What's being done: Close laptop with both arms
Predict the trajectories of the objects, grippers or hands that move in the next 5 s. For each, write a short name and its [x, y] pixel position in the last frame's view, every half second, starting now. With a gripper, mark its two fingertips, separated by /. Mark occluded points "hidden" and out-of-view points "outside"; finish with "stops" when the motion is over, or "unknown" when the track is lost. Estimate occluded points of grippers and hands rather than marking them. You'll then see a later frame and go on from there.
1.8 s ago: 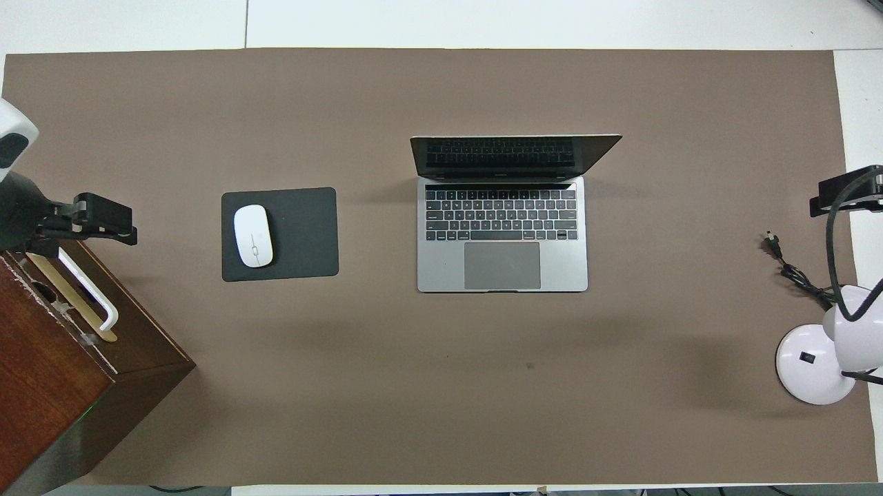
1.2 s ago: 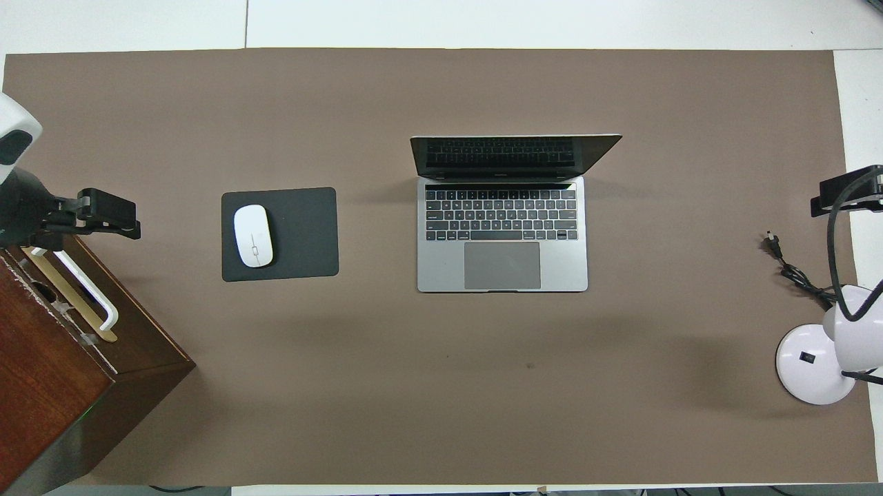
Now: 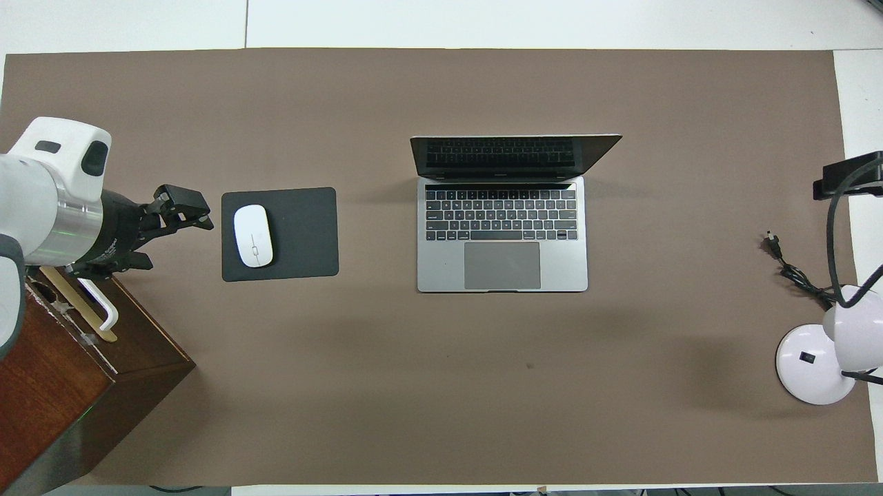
robot's left gripper: [204, 221]/[149, 259] [248, 217]/[214, 277] [290, 220]/[289, 284] [359, 254]/[361, 263] [395, 246]/[395, 246] [409, 257]/[409, 257] [424, 268]/[424, 268] [429, 276]/[429, 276] [438, 286]/[438, 287] stops
robot's right gripper: outside/[820, 189] [864, 144]/[794, 141] [788, 92]/[750, 93] [693, 79]/[693, 79] [634, 82]/[633, 82] [598, 78]/[597, 78] [565, 64]/[565, 64] [532, 71]/[532, 72] [500, 103]/[499, 103] [492, 118]/[491, 118] [492, 138]/[491, 138]

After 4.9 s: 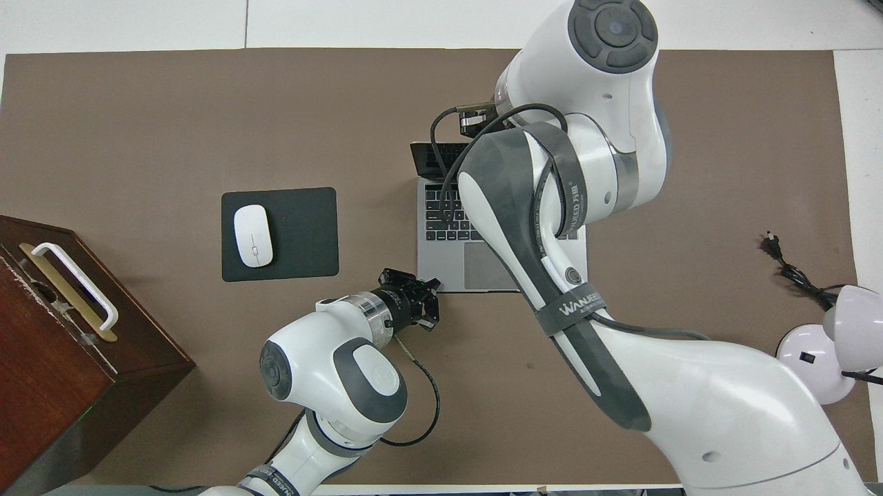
silver laptop: [506, 215] [506, 227] stops
robot's right gripper: [491, 135]/[491, 135] [502, 159]/[502, 159] [520, 190]/[520, 190] [525, 204]/[524, 204] [527, 213]/[526, 213] [531, 226]/[530, 226] [532, 232]/[532, 232] [534, 237]/[533, 237] [535, 241]/[535, 241] stops

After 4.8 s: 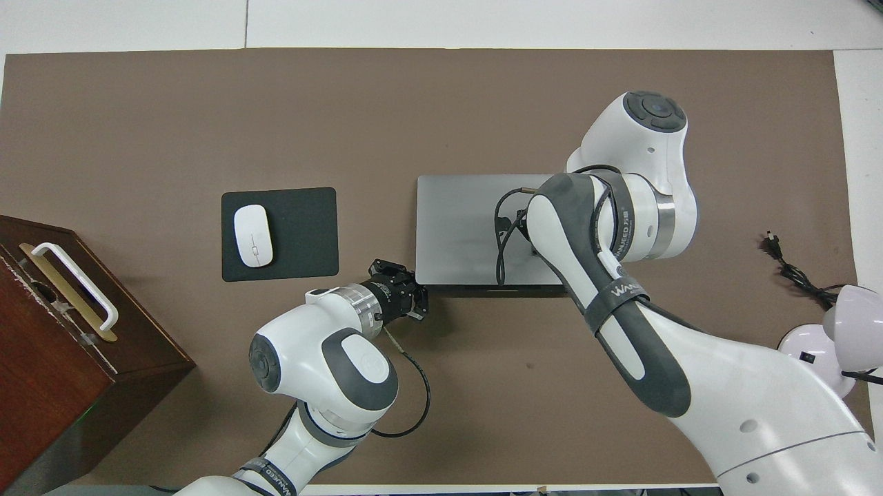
robot's left gripper: [425, 272]/[425, 273] [425, 272]/[425, 273] [425, 272]/[425, 273] [425, 272]/[425, 273] [425, 272]/[425, 273] [425, 272]/[425, 273] [414, 265]/[415, 265] [407, 253]/[407, 254] [391, 241]/[392, 242] [360, 207]/[360, 207] [312, 174]/[313, 174]
robot's right gripper: [537, 246]/[536, 246] [537, 247]/[536, 247] [537, 249]/[537, 249] [537, 248]/[536, 248] [537, 249]/[536, 249] [537, 249]/[537, 249] [538, 250]/[538, 250] [544, 249]/[544, 249] [578, 234]/[577, 234] [647, 214]/[647, 214] [722, 202]/[721, 202]

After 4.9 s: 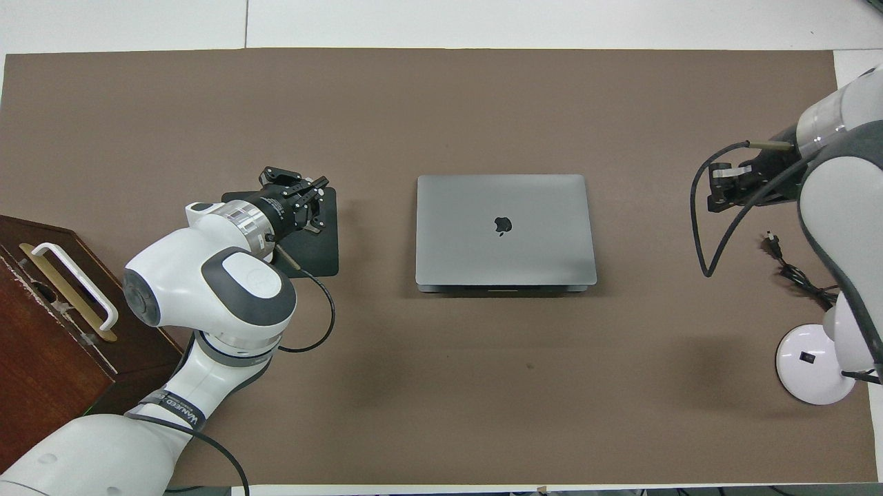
robot's left gripper: [322, 179]/[322, 179] [297, 159]/[297, 160] [297, 165]/[296, 165] [282, 190]/[281, 190] [233, 212]/[233, 213] [202, 259]/[202, 260] [167, 267]/[150, 272] [175, 246]/[117, 264] [165, 245]/[99, 257] [139, 254]/[62, 264] [138, 256]/[63, 266]
robot's right gripper: [710, 203]/[710, 203] [777, 198]/[775, 198] [853, 204]/[792, 203] outside/[817, 215] outside/[826, 217] outside/[830, 216] outside/[832, 216] outside/[831, 217] outside/[829, 227] outside/[828, 231] outside/[827, 235]

